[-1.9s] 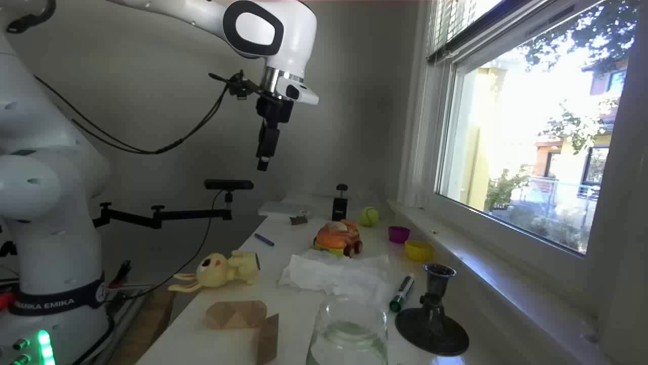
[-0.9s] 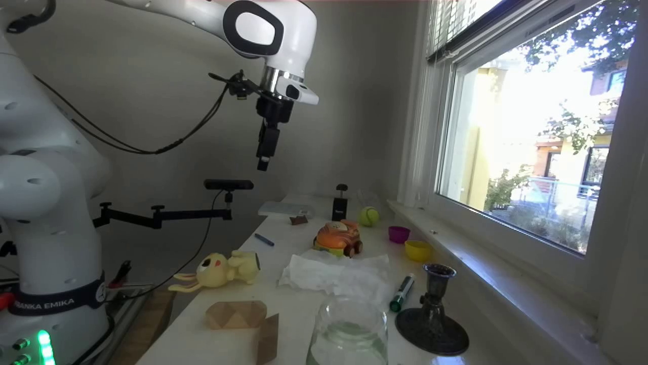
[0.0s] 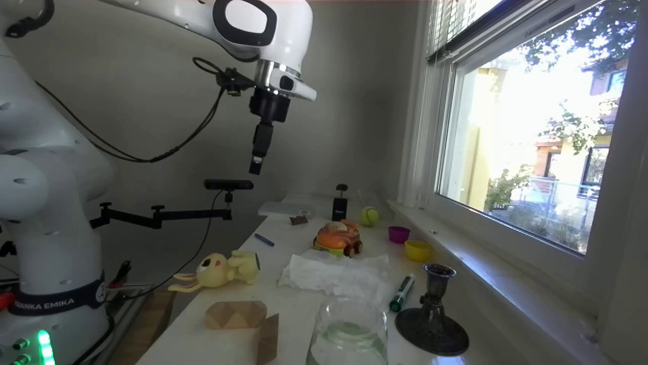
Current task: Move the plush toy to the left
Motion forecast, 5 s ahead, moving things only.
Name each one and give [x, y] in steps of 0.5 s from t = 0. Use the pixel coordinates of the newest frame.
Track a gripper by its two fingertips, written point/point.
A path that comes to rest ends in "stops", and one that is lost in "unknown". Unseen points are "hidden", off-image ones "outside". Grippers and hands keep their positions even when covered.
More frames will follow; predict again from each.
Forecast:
gripper: [254, 174]/[256, 167] [223, 185]/[233, 177] [187, 207]/[210, 201] [171, 225]/[202, 218] [171, 227]/[203, 219] [190, 239]/[218, 228] [210, 254]/[231, 240] [230, 261]/[241, 243] [238, 258]/[243, 239] [237, 262]/[237, 241] [231, 266]/[232, 244]

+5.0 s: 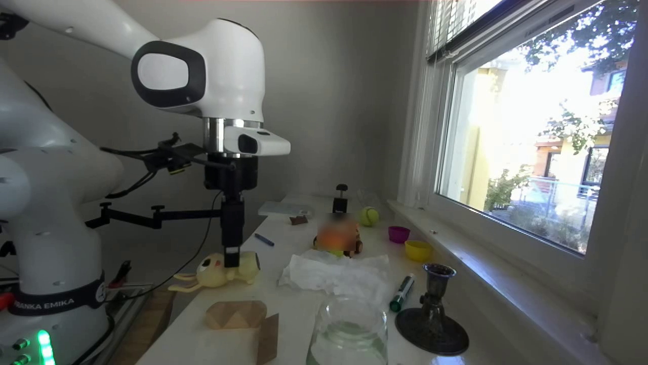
gripper: [231, 266]/[232, 244] [225, 275]/[229, 251] [235, 287]/[235, 263] [244, 287]/[241, 265] [246, 285]/[243, 264] [246, 285]/[243, 263] [248, 275]/[245, 256] [236, 271]/[237, 252] [229, 273]/[233, 253] stops

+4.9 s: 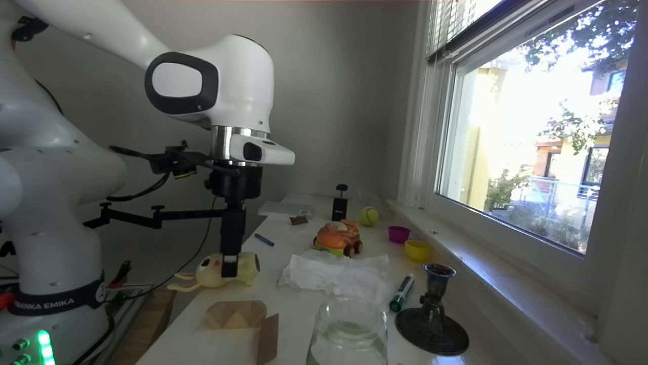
yellow plush bunny: [222, 271] [222, 271] [222, 271] [222, 271] [222, 271] [222, 271] [223, 271] [224, 268] [229, 262] [251, 248] [278, 232]
gripper: [228, 276]/[232, 256] [226, 280]/[230, 259] [226, 280]/[229, 259] [226, 280]/[229, 259] [226, 280]/[229, 259] [224, 283]/[228, 261] [223, 287]/[227, 269] [222, 284]/[225, 272] [220, 273]/[229, 261] [238, 268]/[248, 256] [276, 258]/[286, 246]

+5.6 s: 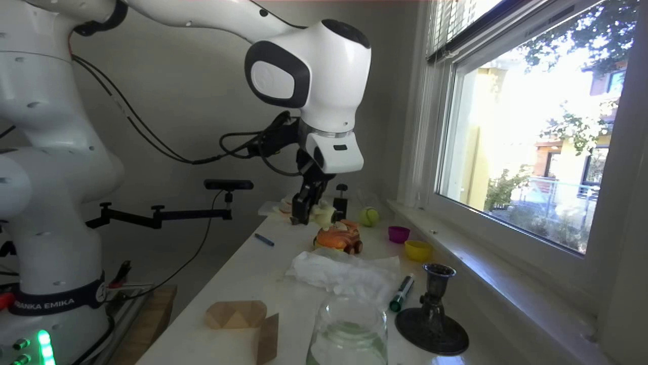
yellow plush bunny: [310, 212] [309, 205] [309, 198] [310, 193] [312, 191] [317, 191] [326, 191] [329, 188] [322, 188] [316, 188] hidden
gripper: [301, 226]/[310, 214] [296, 211]/[303, 199] [299, 210]/[305, 198] [307, 204]/[312, 192] [309, 203]/[314, 190] [313, 203]/[319, 190] [326, 207]/[334, 195] [330, 198]/[338, 187] [321, 190]/[330, 180] [312, 191]/[323, 183] [303, 196]/[316, 190]

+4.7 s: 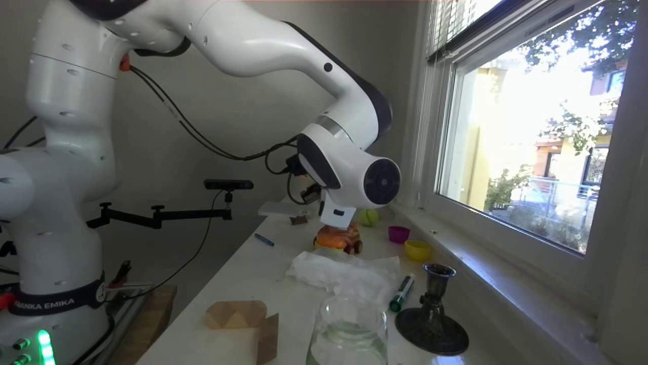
gripper: [308, 193]/[320, 185] [299, 199]/[313, 194] [288, 203]/[302, 199] [276, 204]/[291, 202] [268, 210]/[283, 208] [268, 212]/[284, 211] [270, 212]/[286, 211] [276, 208]/[292, 208] [272, 209]/[288, 209] [269, 209]/[285, 209] [264, 209]/[289, 210]

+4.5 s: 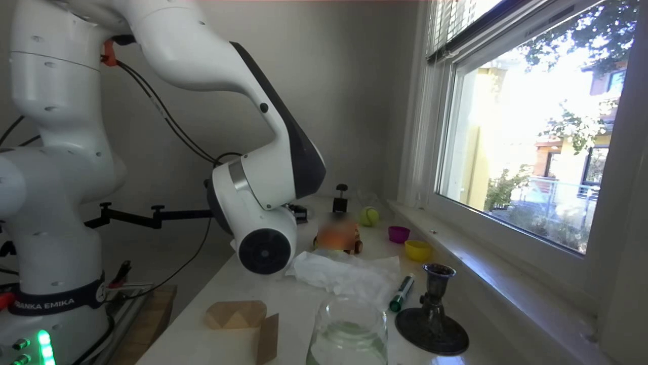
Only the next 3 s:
gripper: [269, 209]/[285, 209] [263, 209]/[289, 210] [262, 209]/[295, 209] [271, 208]/[304, 202] [286, 202]/[314, 192] [299, 206]/[321, 196] [320, 215]/[332, 208]

